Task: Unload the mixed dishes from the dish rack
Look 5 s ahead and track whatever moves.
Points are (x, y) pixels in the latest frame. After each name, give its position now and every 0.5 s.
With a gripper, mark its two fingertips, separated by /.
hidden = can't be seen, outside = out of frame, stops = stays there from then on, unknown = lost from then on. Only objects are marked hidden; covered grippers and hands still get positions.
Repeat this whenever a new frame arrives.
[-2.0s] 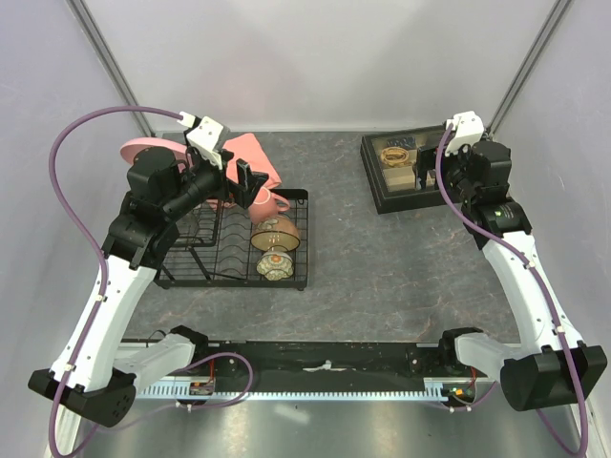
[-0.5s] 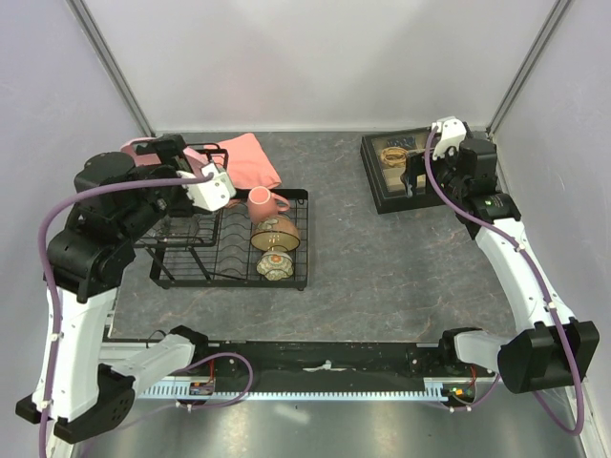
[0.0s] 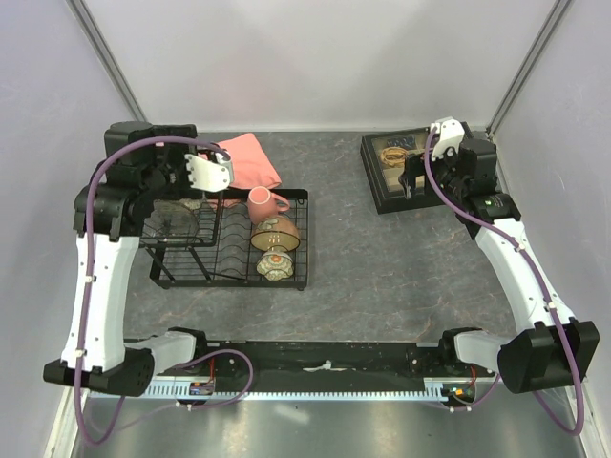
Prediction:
pink plate: hidden hidden hidden hidden (166, 153) (172, 142) (179, 126) (203, 128) (251, 139) (277, 147) (306, 169)
robot's left gripper: (170, 131)/(179, 171) (164, 125)/(170, 161) (167, 133)/(170, 154) (165, 137)/(166, 143) (162, 137)/(163, 141) (158, 125)/(159, 129) (154, 116)/(155, 119) (166, 116)/(169, 120) (209, 127)/(212, 129) (239, 136)/(241, 138) (278, 157)/(280, 159)
robot's right gripper: (401, 178)/(433, 168) (400, 180)/(431, 169) (398, 182)/(429, 172) (398, 182)/(429, 172) (398, 183)/(428, 173) (397, 184)/(428, 174) (397, 185)/(427, 174) (396, 183)/(427, 173) (389, 173)/(418, 157) (370, 188)/(390, 163) (351, 190)/(366, 164)

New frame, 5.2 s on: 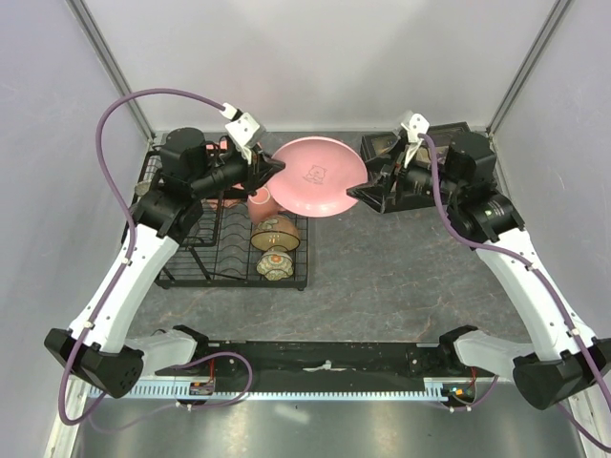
pink plate: (316, 177) (325, 187) (340, 193) (375, 204) (420, 228) (448, 253) (457, 264) (458, 264) (460, 258) stops
robot's left gripper: (283, 161)/(284, 164) (287, 170)/(289, 172) (271, 155)/(292, 182) (266, 161)/(289, 192) (271, 173)/(292, 203) (276, 180)/(295, 209) (278, 182)/(297, 210) (278, 183)/(297, 211) (279, 187)/(297, 215) (279, 188)/(297, 216) (268, 180)/(287, 211)
robot's right gripper: (348, 189)/(363, 165) (350, 175)/(351, 173) (360, 176)/(362, 173) (405, 197)/(408, 195) (452, 221)/(454, 221) (473, 257)/(475, 257) (482, 267)/(484, 267) (482, 270)/(484, 270) (480, 271)/(486, 273) (486, 262)/(502, 266) (495, 259)/(526, 260)

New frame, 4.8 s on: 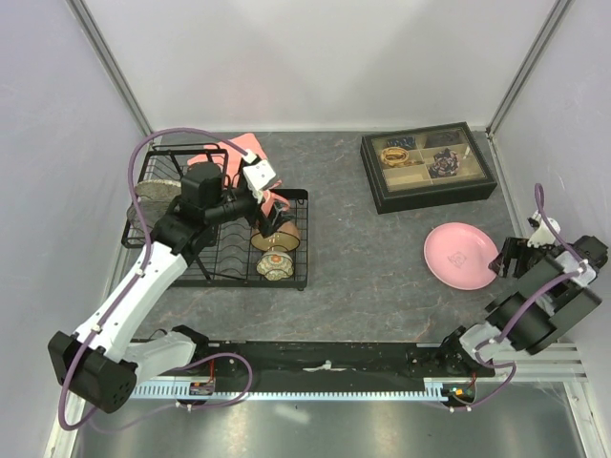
clear glass plate: (165, 220) (165, 220) (165, 220) hidden hidden (165, 220) (165, 218) hidden hidden hidden (163, 187)
robot's left gripper: (274, 185)/(293, 214) (243, 156)/(263, 193) (195, 157)/(209, 197) (176, 174)/(183, 215) (169, 187)/(172, 220) (167, 195)/(169, 212) (166, 202)/(166, 204) (165, 201)/(165, 203) (163, 191)/(163, 193) (157, 170)/(157, 172) (159, 171)/(159, 173)
robot's right gripper: (491, 265)/(517, 268) (493, 252)/(526, 249) (471, 250)/(501, 242) (464, 250)/(493, 242) (463, 251)/(492, 244) stops

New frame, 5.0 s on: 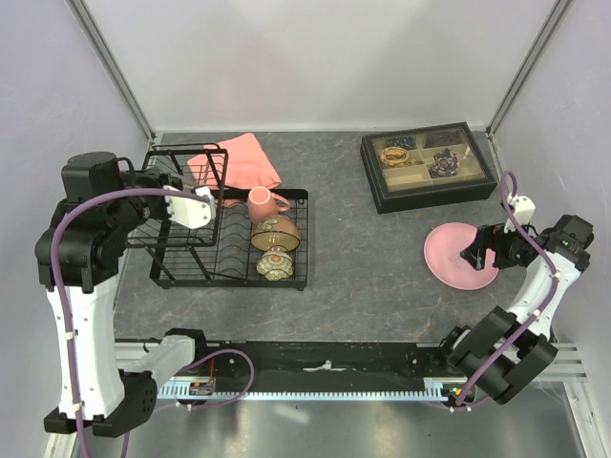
clear glass plate: (162, 187) (182, 191) (227, 198) (266, 190) (300, 185) (315, 180) (324, 191) (344, 200) (370, 204) (402, 214) (438, 231)
robot's left gripper: (159, 171)/(159, 173) (169, 177)/(170, 179) (214, 183)/(215, 185) (249, 170)/(250, 172) (283, 165)/(284, 167) (299, 164)/(300, 165) (309, 176)/(310, 177) (312, 184)/(313, 187) (295, 171)/(310, 199) (291, 185)/(305, 213) (288, 194)/(302, 222)
robot's right gripper: (462, 253)/(490, 246) (463, 248)/(493, 238) (460, 220)/(491, 204) (441, 184)/(468, 164) (387, 178)/(409, 161) (348, 209)/(362, 185) (345, 200)/(354, 185) (351, 189)/(351, 189) (371, 194)/(371, 194) (429, 211)/(429, 211) (463, 233)/(463, 233)

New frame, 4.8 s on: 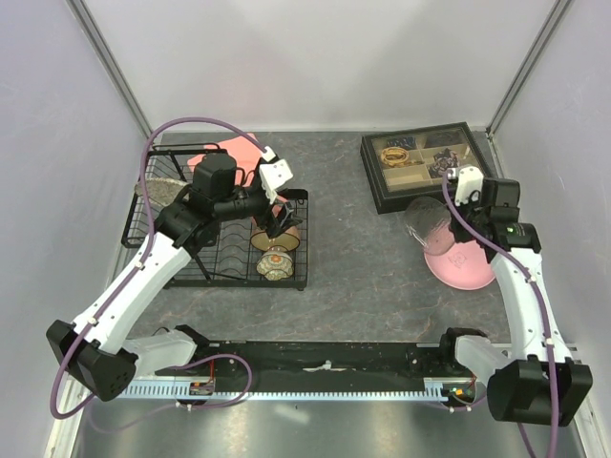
clear glass plate: (431, 225) (453, 244) (455, 255) (456, 258) stops
robot's left gripper: (288, 191)/(302, 219) (287, 195)/(301, 222) (287, 195)/(301, 222) (288, 195)/(301, 222) (287, 194)/(300, 222) (264, 177)/(280, 207) (209, 159)/(221, 192) (184, 169)/(188, 203) (182, 165)/(180, 198) (185, 169)/(181, 192) (181, 183)/(180, 189)
robot's right gripper: (453, 226)/(453, 226) (476, 246)/(476, 246) (476, 259)/(476, 259) (475, 258)/(483, 258) (476, 254)/(492, 253) (476, 245)/(505, 241) (464, 247)/(494, 238) (459, 248)/(487, 238) (458, 248)/(485, 239) (456, 251)/(483, 242) (455, 253)/(481, 244)

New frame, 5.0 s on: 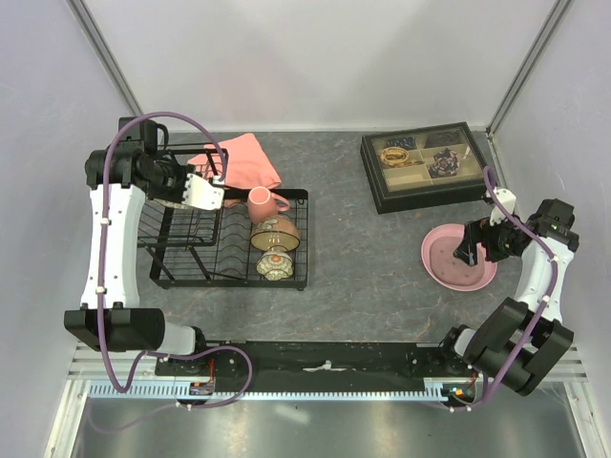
speckled beige plate: (171, 193) (171, 191) hidden hidden hidden (227, 164) (277, 185) (303, 193) (310, 203) (313, 204) (326, 208)
robot's left gripper: (181, 183)/(180, 188) (180, 184)/(179, 188) (177, 177)/(177, 181) (176, 154)/(175, 158) (190, 144)/(190, 149) (219, 147)/(221, 152) (275, 169)/(276, 173) (299, 172)/(300, 175) (307, 185)/(308, 189) (308, 190)/(309, 194) (305, 177)/(311, 204)
robot's right gripper: (455, 253)/(481, 244) (454, 254)/(480, 245) (453, 255)/(479, 247) (453, 256)/(479, 247) (453, 252)/(479, 242) (428, 221)/(453, 204) (373, 209)/(390, 182) (337, 220)/(348, 188) (324, 219)/(337, 188) (326, 204)/(327, 200) (333, 208)/(335, 204)

